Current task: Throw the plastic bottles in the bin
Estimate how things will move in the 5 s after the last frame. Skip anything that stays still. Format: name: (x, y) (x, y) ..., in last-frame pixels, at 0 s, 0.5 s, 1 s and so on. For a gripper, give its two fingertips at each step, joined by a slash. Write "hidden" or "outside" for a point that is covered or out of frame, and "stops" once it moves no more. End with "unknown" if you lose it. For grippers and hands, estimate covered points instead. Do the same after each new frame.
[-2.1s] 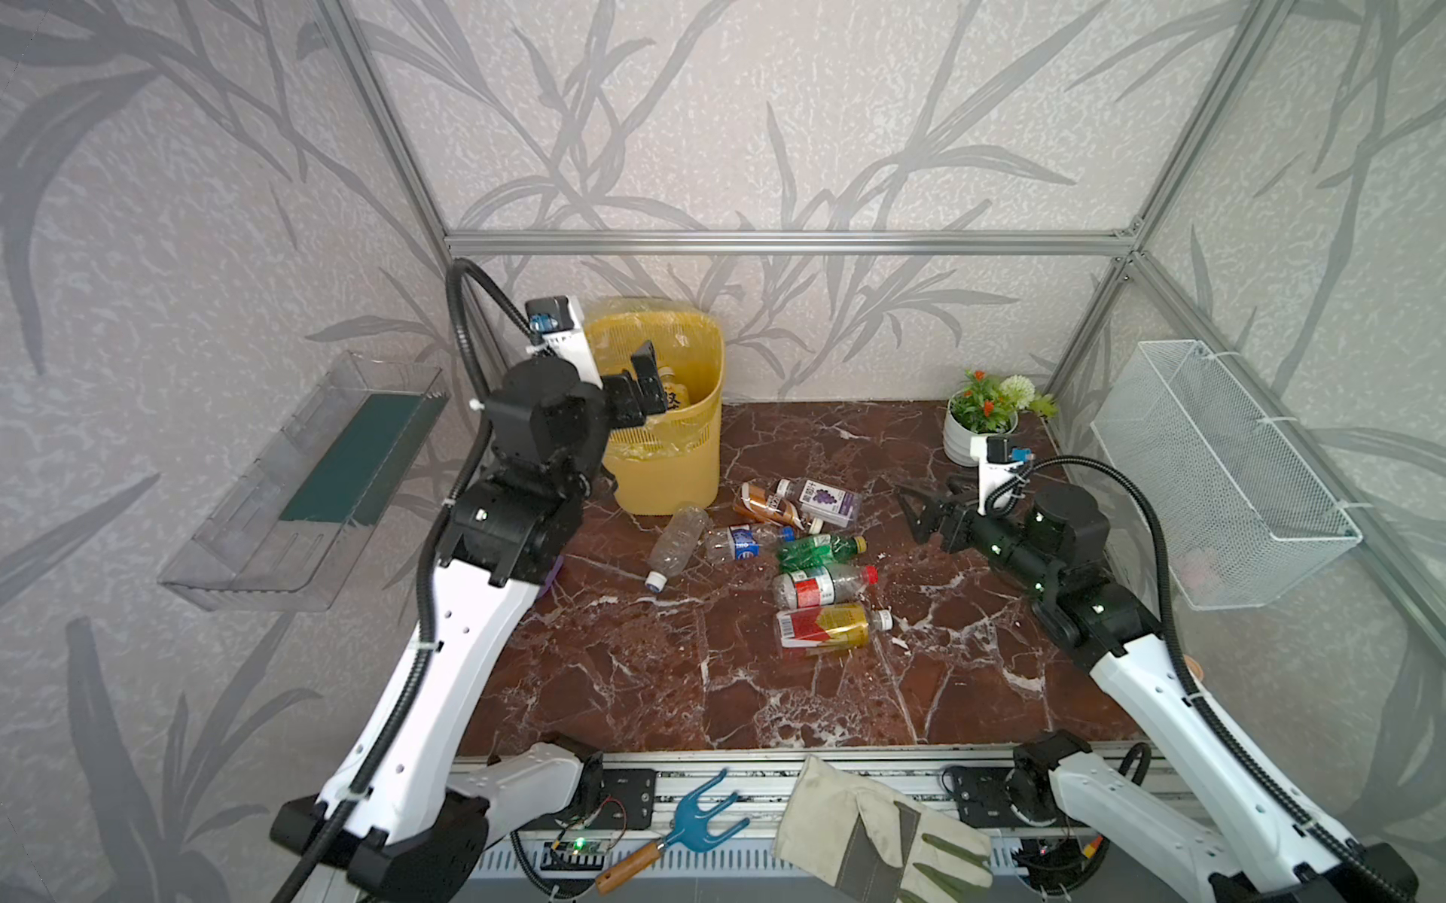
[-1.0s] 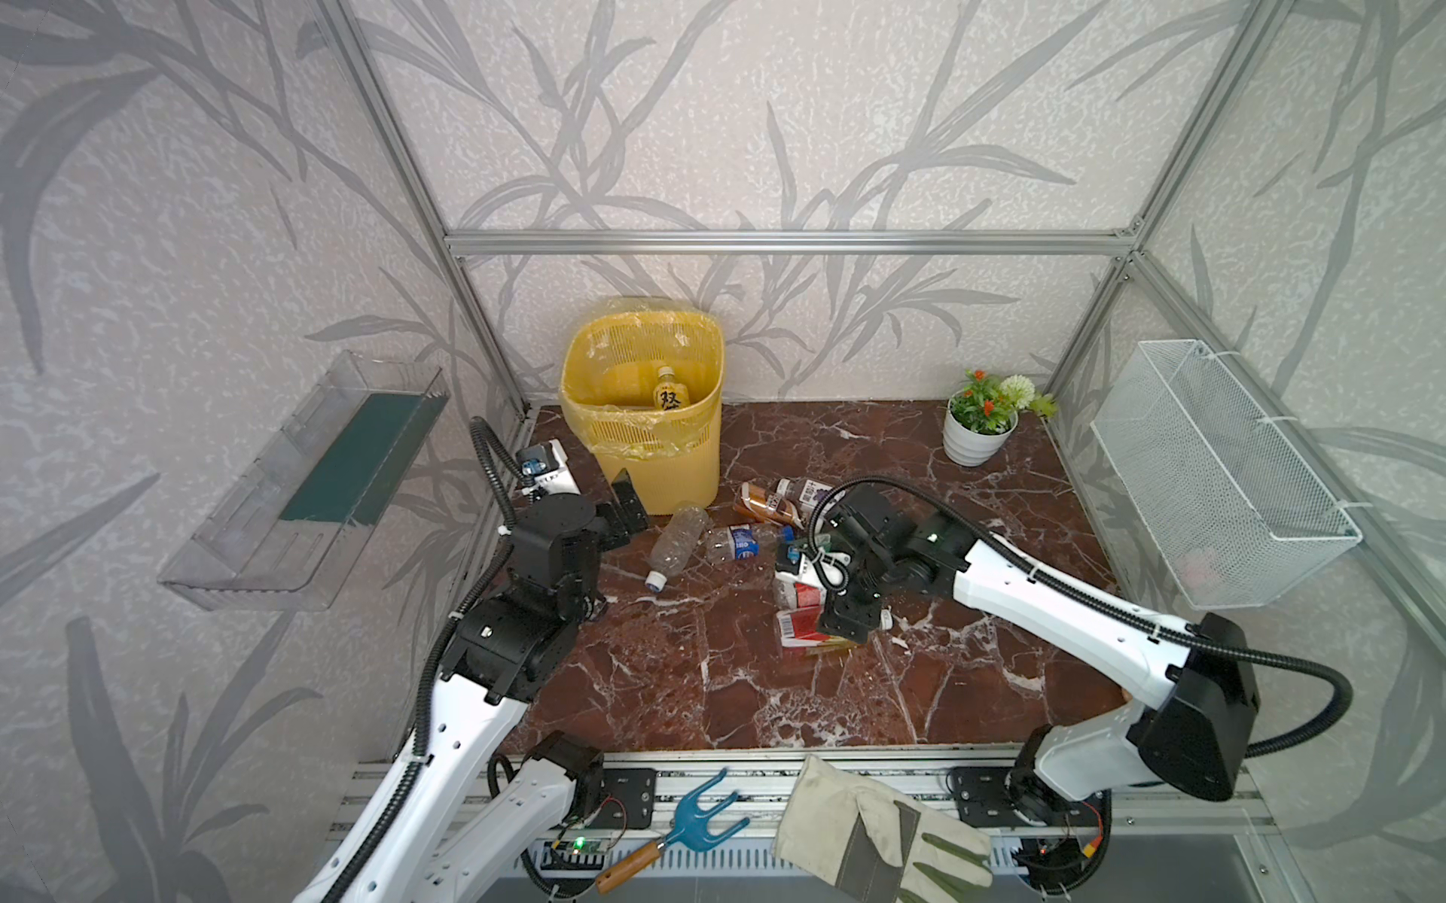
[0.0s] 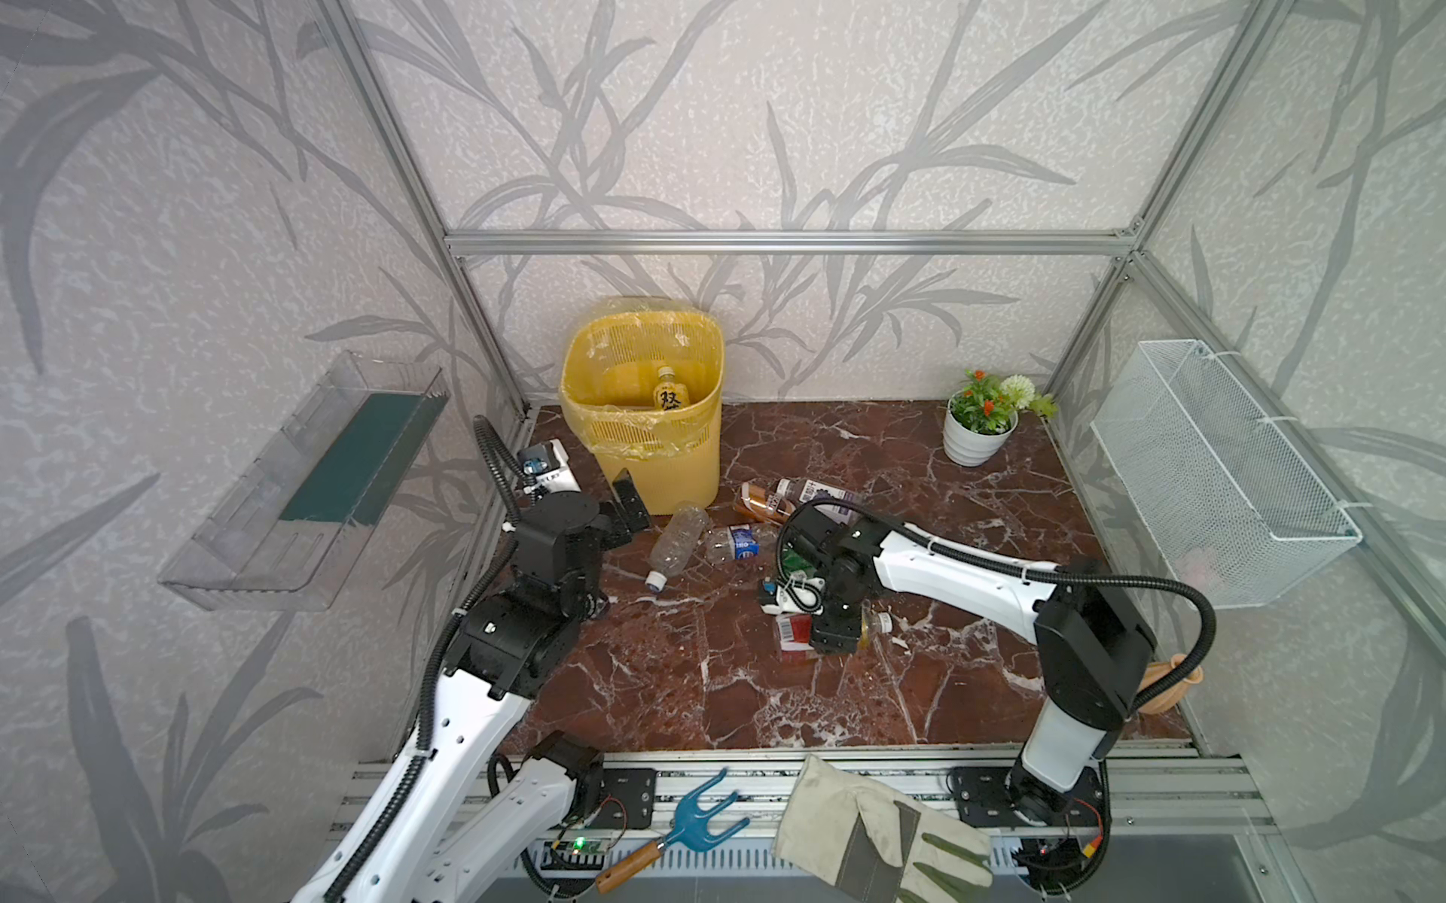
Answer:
yellow drink bottle with red label: (829, 630) (827, 641) (826, 648) (825, 648) (827, 600) (836, 524) (789, 416) (719, 305) (673, 384) (689, 377) (689, 377)
robot's left gripper: (557, 495)/(627, 473) (557, 496)/(626, 474) (552, 499)/(622, 476) (552, 501)/(622, 478) (550, 507)/(620, 484) (553, 515)/(621, 492) (550, 523)/(618, 500) (547, 534)/(615, 510) (552, 535)/(619, 512) (550, 537)/(617, 514) (566, 539)/(631, 517)
robot's right gripper: (822, 655)/(824, 611) (819, 665)/(819, 621) (814, 673)/(814, 628) (810, 667)/(812, 630) (807, 612)/(818, 577) (819, 528)/(839, 502) (792, 424)/(810, 418) (708, 284)/(725, 295) (709, 275)/(738, 288) (778, 305)/(815, 301) (869, 420)/(914, 408)

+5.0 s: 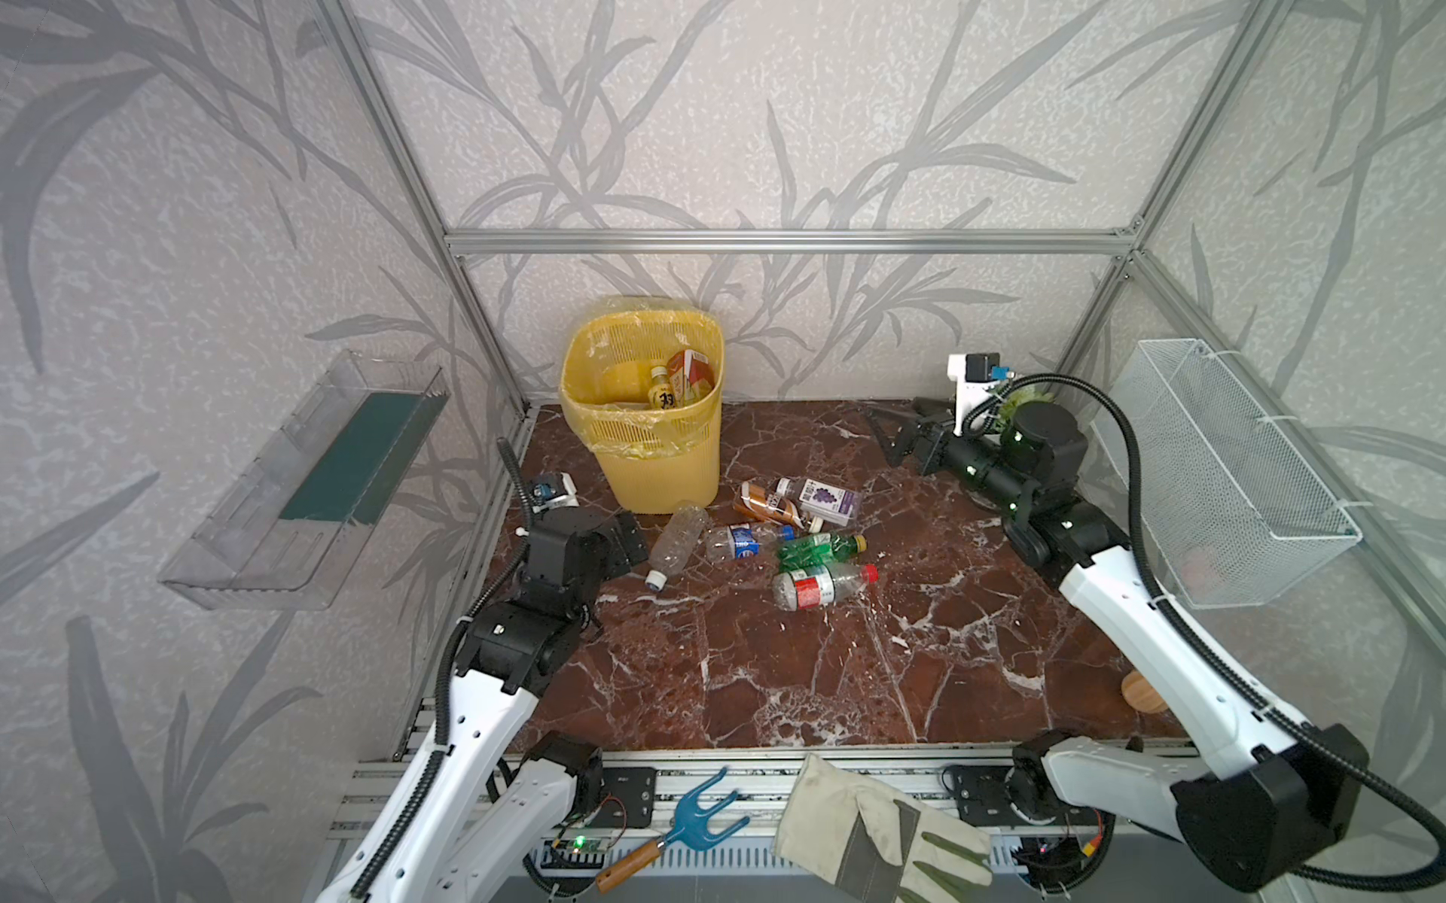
clear bottle with red cap and label: (822, 587) (822, 587) (822, 587) (822, 587) (822, 587) (822, 597) (823, 610) (825, 616) (822, 598) (822, 552) (829, 439)
robot's right gripper: (866, 413)/(911, 402) (869, 510)/(917, 486) (853, 580)/(887, 531) (840, 601)/(859, 547) (826, 597)/(840, 548) (814, 619)/(824, 573) (815, 638)/(822, 591) (811, 642)/(817, 601) (807, 635)/(814, 602) (802, 567)/(817, 539) (804, 441)/(825, 419)

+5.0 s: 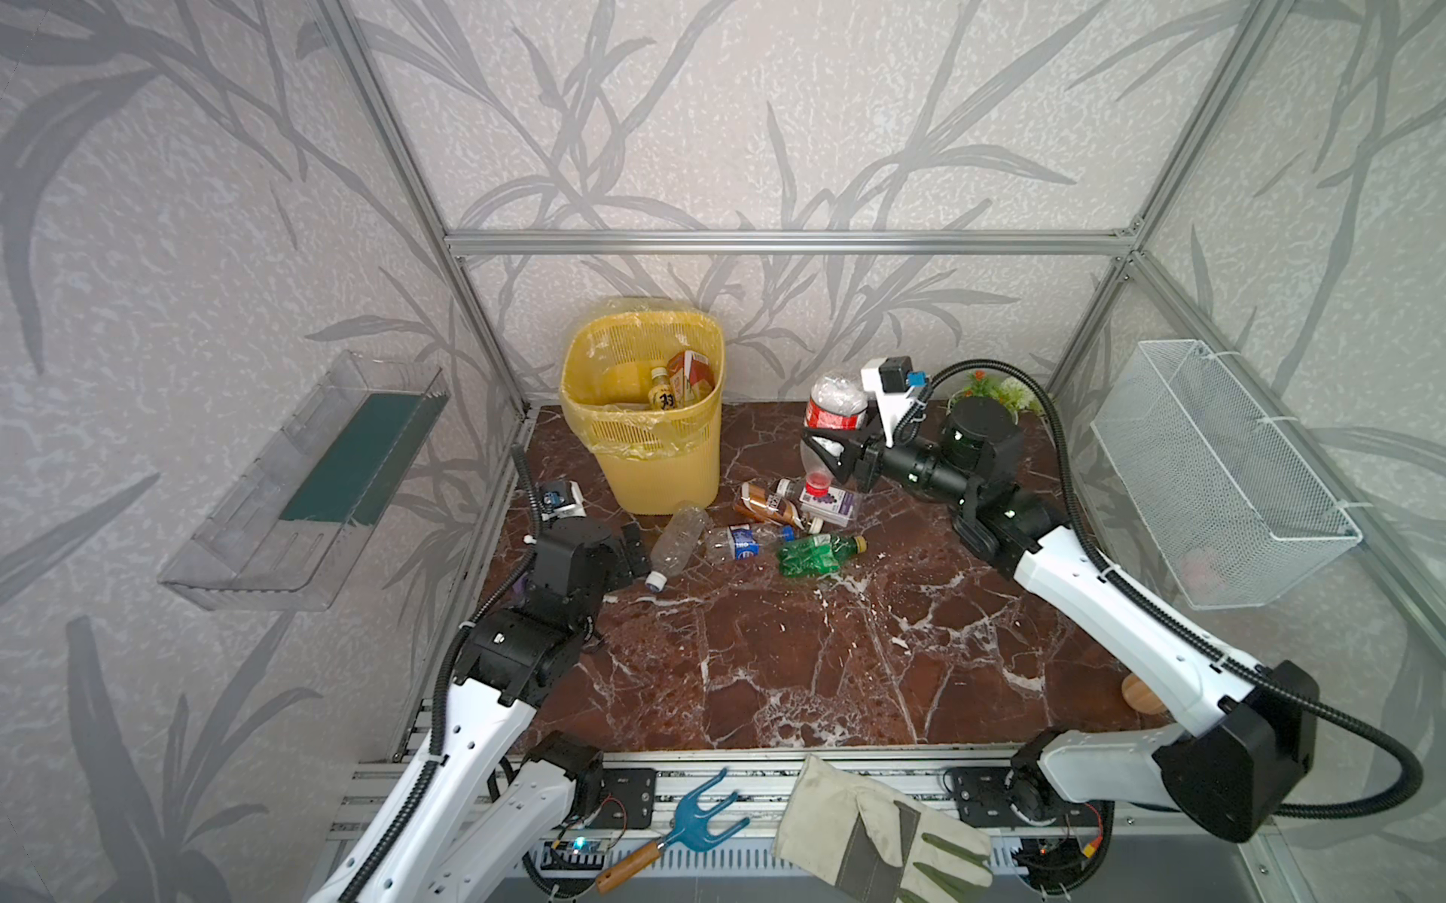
clear bottle with red cap and label: (829, 431) (734, 293) (676, 393) stops
clear bottle with white cap: (676, 546) (676, 546) (676, 546) (676, 546) (676, 546) (676, 546) (676, 546) (676, 547) (684, 559) (680, 581) (680, 582)
robot's left gripper: (566, 545)/(634, 528) (567, 546)/(634, 529) (559, 551)/(627, 532) (560, 554)/(627, 535) (592, 557)/(656, 543) (617, 566)/(677, 556) (632, 561)/(685, 557) (644, 557)/(693, 557) (662, 560)/(694, 560) (635, 593)/(686, 589) (640, 577)/(691, 578)
robot's right gripper: (803, 430)/(824, 410) (711, 277)/(733, 270) (705, 287)/(741, 286) (788, 339)/(834, 312) (875, 471)/(927, 449) (891, 526)/(940, 516) (899, 527)/(949, 521) stops

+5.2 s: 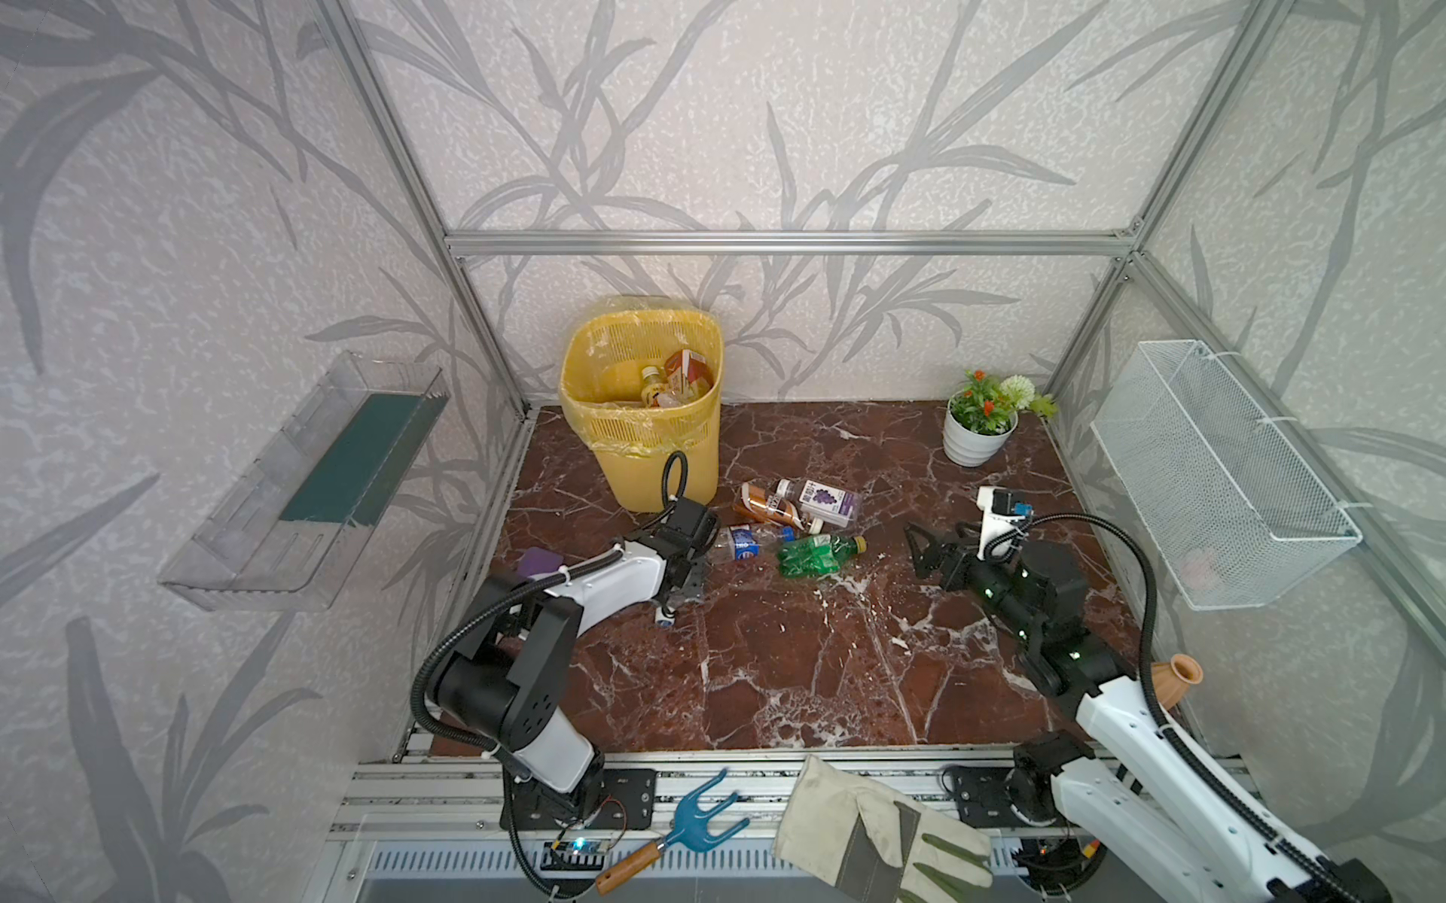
clear bottle with white cap: (680, 582) (664, 559) (632, 516) (617, 398) hidden hidden (621, 386) stops
robot's left gripper: (653, 576)/(688, 577) (644, 556)/(680, 554) (619, 526)/(657, 525) (613, 407)/(657, 408) (606, 322)/(660, 323) (566, 341)/(643, 342) (625, 430)/(698, 447) (746, 491)/(799, 531) (792, 528)/(823, 570) (803, 539)/(826, 578) (808, 551)/(827, 584)
robot's right gripper: (908, 525)/(956, 523) (907, 526)/(955, 524) (901, 528)/(947, 527) (898, 527)/(942, 525) (906, 529)/(953, 525) (906, 534)/(954, 530) (907, 530)/(957, 530) (944, 532)/(996, 543) (951, 537)/(1002, 551) stops

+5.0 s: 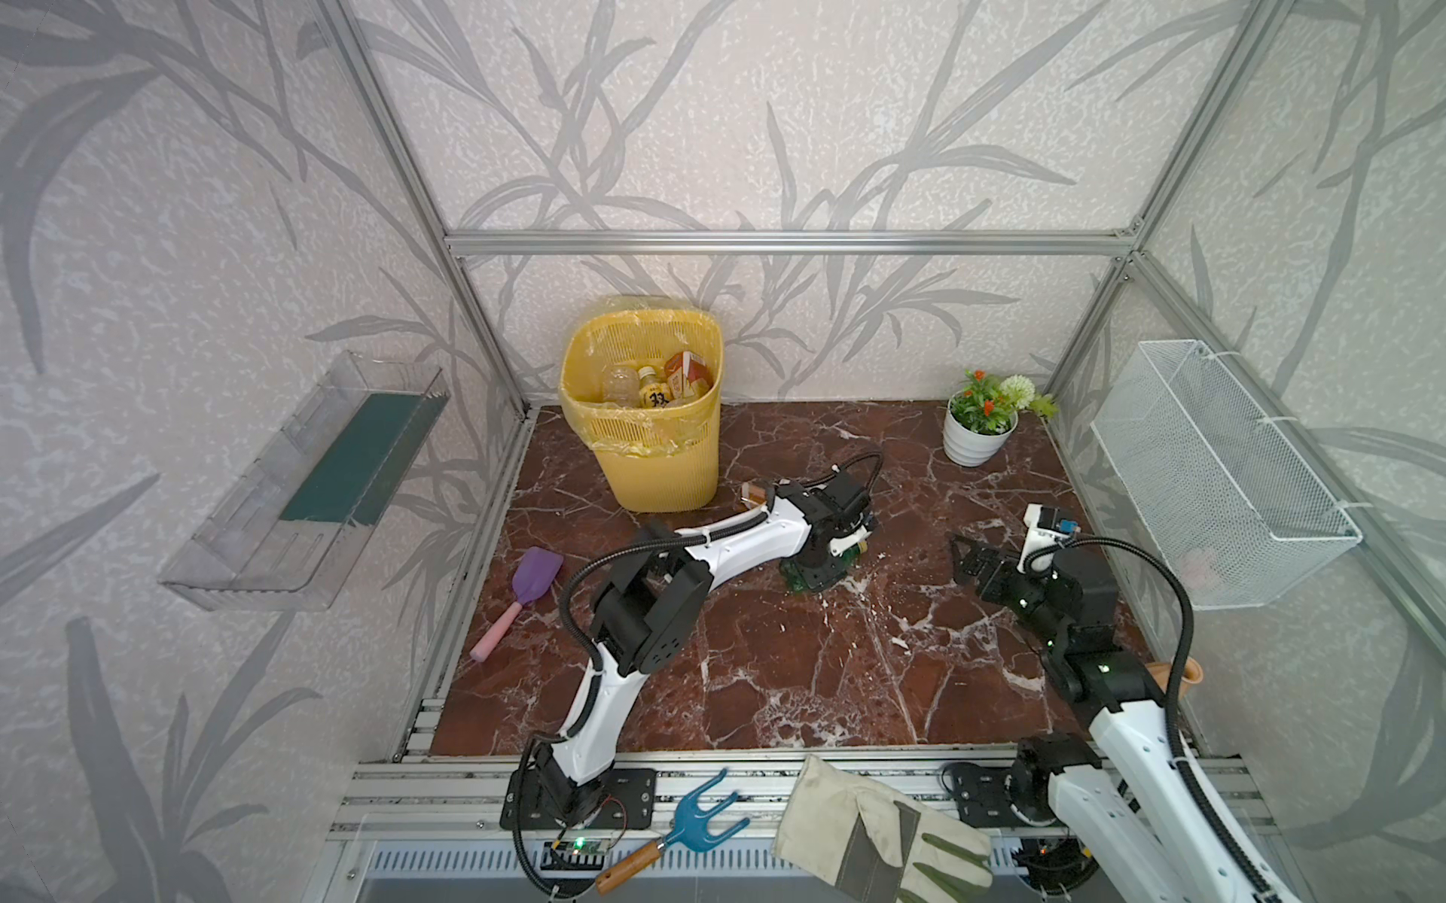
green bottle with yellow cap: (822, 564) (825, 566) (827, 564) (846, 528) (835, 482) (764, 418) hidden hidden (628, 384) stops
robot's left gripper: (807, 550)/(826, 584) (807, 554)/(827, 590) (814, 557)/(831, 583) (825, 523)/(848, 549) (808, 483)/(838, 510) (747, 432)/(789, 453) (620, 359)/(668, 362) (587, 363)/(653, 365) (571, 394)/(652, 396) (641, 483)/(706, 499) (687, 507)/(739, 534)
robot's right gripper: (954, 538)/(1005, 552) (957, 537)/(1008, 551) (959, 542)/(1010, 556) (953, 545)/(1003, 559) (936, 547)/(980, 556) (892, 553)/(937, 549) (892, 551)/(938, 545) (902, 551)/(952, 544) (895, 552)/(944, 546) stops

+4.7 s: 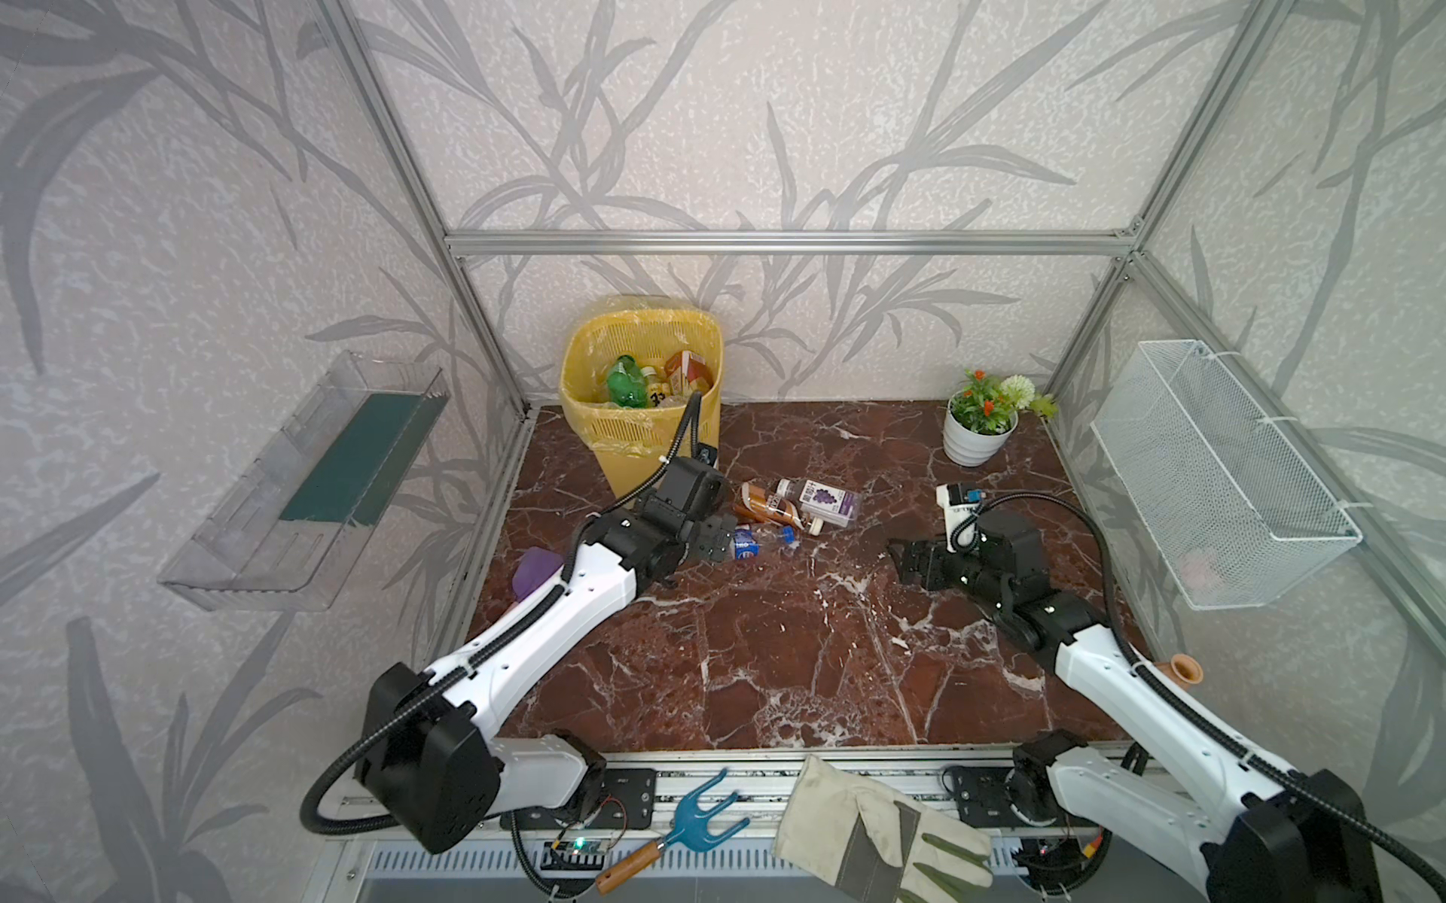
clear bottle with blue cap and label: (746, 542) (746, 542) (746, 542) (746, 545) (744, 546) (743, 546) (742, 545) (741, 546) (743, 542) (747, 486) (714, 404)
robot's left gripper: (660, 503)/(718, 524) (699, 513)/(748, 541) (712, 521)/(757, 551) (721, 538)/(759, 561) (721, 540)/(762, 560) (716, 531)/(759, 558) (721, 537)/(757, 562) (728, 546)/(756, 565) (731, 544)/(759, 561) (727, 484)/(759, 502) (674, 392)/(715, 407)

